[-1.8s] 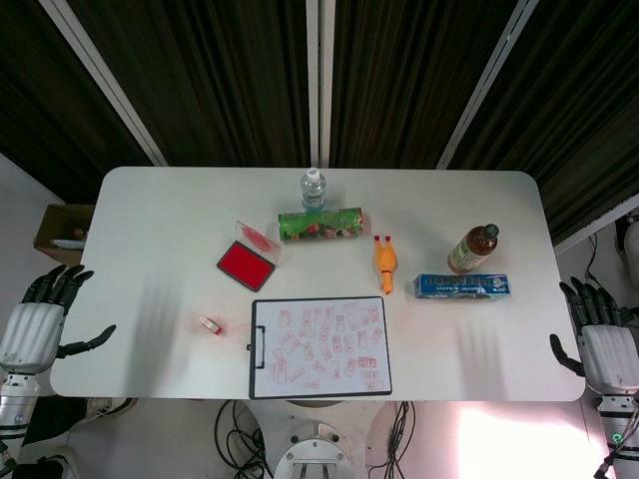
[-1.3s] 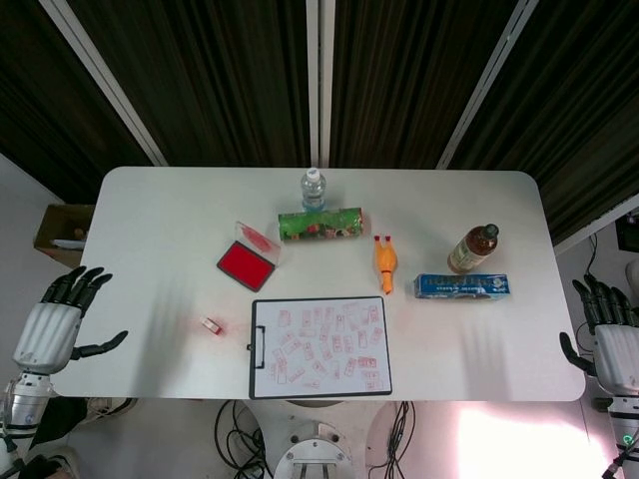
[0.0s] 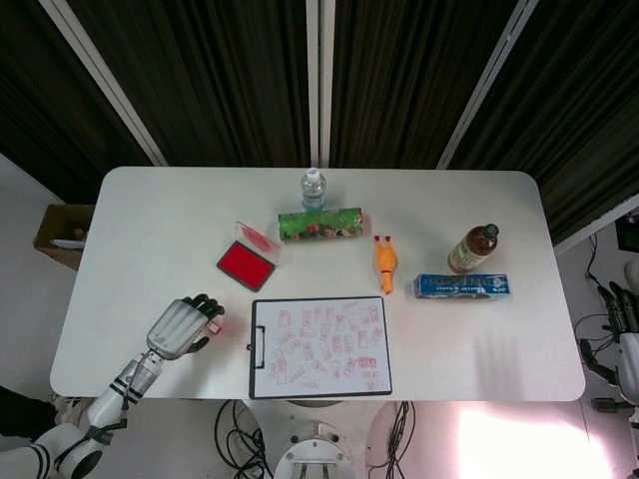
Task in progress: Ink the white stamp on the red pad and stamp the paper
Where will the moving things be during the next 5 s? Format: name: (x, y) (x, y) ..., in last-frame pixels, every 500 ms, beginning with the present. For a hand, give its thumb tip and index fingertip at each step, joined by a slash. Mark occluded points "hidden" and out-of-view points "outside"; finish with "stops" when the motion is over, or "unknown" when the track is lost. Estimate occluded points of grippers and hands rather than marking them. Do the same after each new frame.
white stamp: (211, 325) (211, 325) (211, 325) (210, 324) (210, 321) (212, 310) (223, 284) (235, 265) (239, 262) stops
left robot hand: (209, 338)/(223, 311) (208, 331)/(217, 313) (210, 330)/(218, 316) (209, 329)/(214, 316) (209, 326)/(213, 315) (212, 315)/(215, 304) (223, 289)/(227, 278) (236, 270)/(239, 257) (240, 267)/(243, 254) stops

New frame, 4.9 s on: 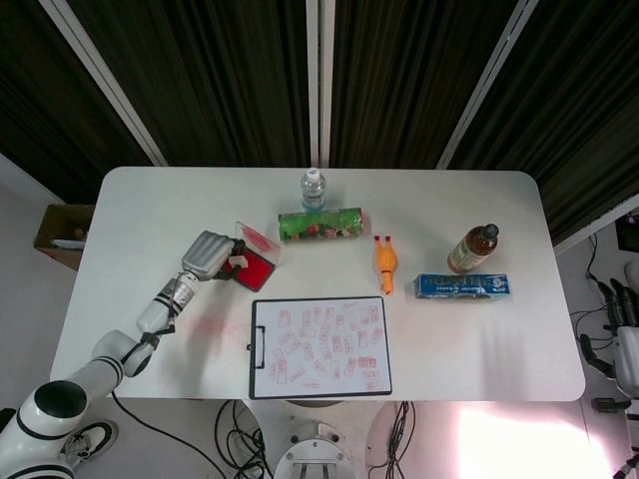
white stamp: (238, 261) (258, 278) (288, 312) (276, 310) (269, 307) (268, 307) (267, 307) (265, 302) (238, 298) (198, 311) (192, 322)
left robot hand: (239, 266)/(241, 253) (258, 283)/(262, 270) (287, 316)/(293, 304) (276, 315)/(281, 303) (270, 312)/(274, 300) (270, 312)/(274, 300) (269, 313)/(273, 300) (266, 308)/(270, 295) (238, 304)/(241, 291) (197, 317)/(199, 304) (191, 328)/(193, 316)
right robot hand: (583, 335)/(599, 282) (587, 336)/(603, 284) (591, 339)/(608, 287) (591, 338)/(608, 287) (589, 337)/(606, 286) (585, 338)/(601, 287) (587, 340)/(603, 288) (592, 339)/(608, 287) (583, 335)/(597, 283) (574, 333)/(586, 281) (577, 335)/(590, 283)

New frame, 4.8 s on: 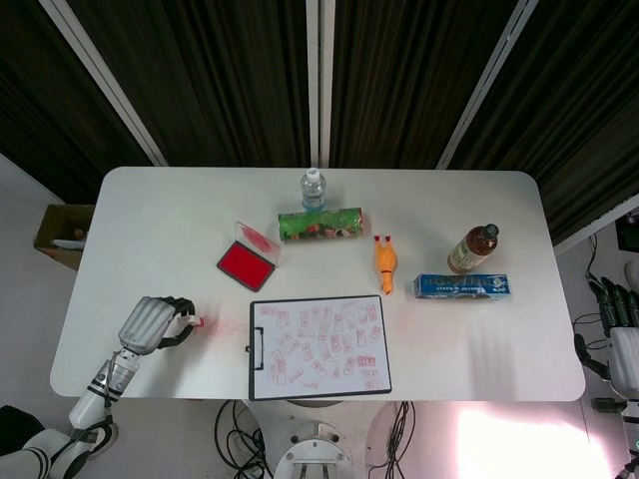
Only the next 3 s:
left robot hand: (191, 326)/(192, 314) (193, 330)/(194, 318) (194, 337)/(197, 320) (194, 341)/(200, 316) (195, 332)/(202, 305) (196, 326)/(203, 299) (196, 324)/(203, 297)

